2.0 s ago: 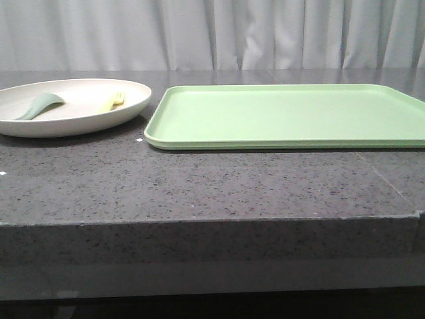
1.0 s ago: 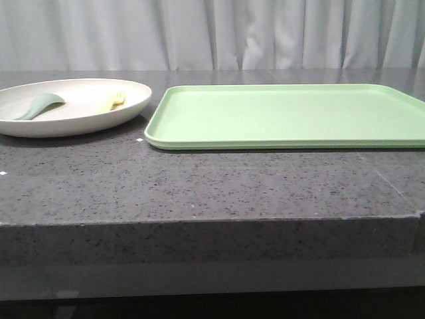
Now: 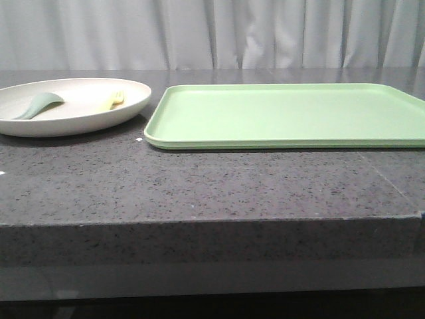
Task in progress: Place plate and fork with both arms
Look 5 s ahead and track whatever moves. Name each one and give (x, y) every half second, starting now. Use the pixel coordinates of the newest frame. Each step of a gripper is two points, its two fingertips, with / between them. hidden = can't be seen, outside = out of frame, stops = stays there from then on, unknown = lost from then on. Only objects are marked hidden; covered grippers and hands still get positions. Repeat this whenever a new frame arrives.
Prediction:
cream round plate: (68, 107) (68, 107) (68, 107) (68, 107) (68, 107) (68, 107) (68, 107) (68, 107) (68, 107) (76, 101) (77, 97)
yellow plastic fork: (110, 103) (110, 103) (110, 103) (110, 103) (110, 103) (110, 103) (110, 103) (110, 103) (110, 103) (117, 96) (116, 94)
grey-green spoon: (39, 107) (39, 107) (39, 107) (39, 107) (39, 107) (39, 107) (39, 107) (39, 107) (40, 107) (51, 102) (50, 98)
robot's left gripper: outside outside outside outside outside outside outside/(5, 50) outside/(25, 89) outside/(16, 90) (1, 90)/(4, 90) (2, 88)/(3, 88)

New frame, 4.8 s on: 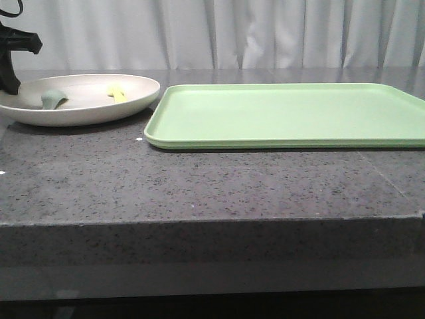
cream round plate: (78, 100) (77, 94) (78, 80) (92, 44) (162, 34) (252, 42) (291, 70) (297, 97) (298, 100) (299, 105) (300, 106)
yellow plastic fork: (118, 95) (115, 93) (116, 83) (134, 50) (203, 38) (290, 47) (326, 75) (330, 102) stops
grey-green spoon: (52, 101) (47, 93) (47, 78) (66, 41) (132, 29) (215, 36) (251, 64) (258, 92) (258, 95) (260, 101) (260, 104)
robot's left gripper: (2, 90)/(4, 90) outside outside (14, 6)/(16, 6) (75, 4)/(77, 3) (174, 0)/outside (215, 47)/(217, 46) (216, 62)/(217, 61) (216, 76)/(217, 75) (212, 78)/(221, 73) (199, 21)/(203, 17)

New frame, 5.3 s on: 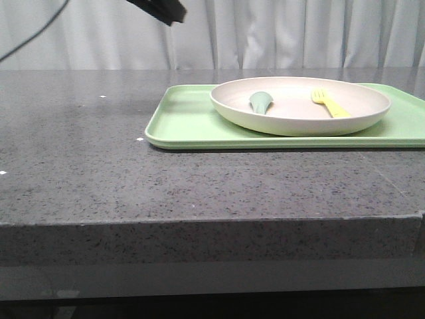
robot's left gripper: (170, 15)/(170, 15) outside outside outside outside outside stops
robot's right gripper: outside outside outside outside outside outside outside (336, 61)/(374, 68) (326, 93)/(362, 98) (322, 100)/(357, 106) (323, 106)/(358, 111)

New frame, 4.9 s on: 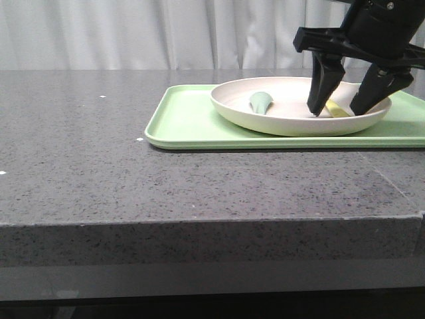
yellow plastic fork: (331, 105) (331, 106) (325, 102) (324, 94) (345, 80) (400, 74) (404, 97) (402, 95) (402, 103) (401, 109) (401, 111)
robot's right gripper: (323, 101)/(358, 106) (325, 106)/(355, 111) (336, 110)/(345, 111) (336, 110)/(345, 111) (345, 61)/(354, 63) (418, 67)/outside (420, 101)/outside (414, 103)/(424, 105) (411, 115)/(420, 116) (410, 115)/(421, 117) (406, 114)/(424, 117)

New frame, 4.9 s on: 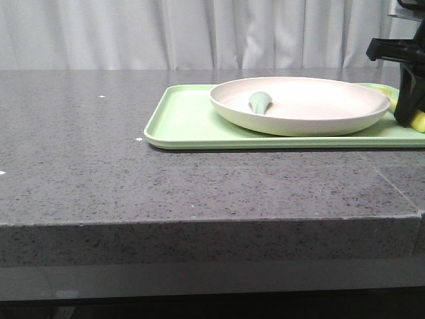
yellow plastic fork: (401, 109) (402, 119) stops
robot's right gripper: (408, 115)/(422, 117) (403, 113)/outside (410, 96)/outside outside outside outside outside outside stops

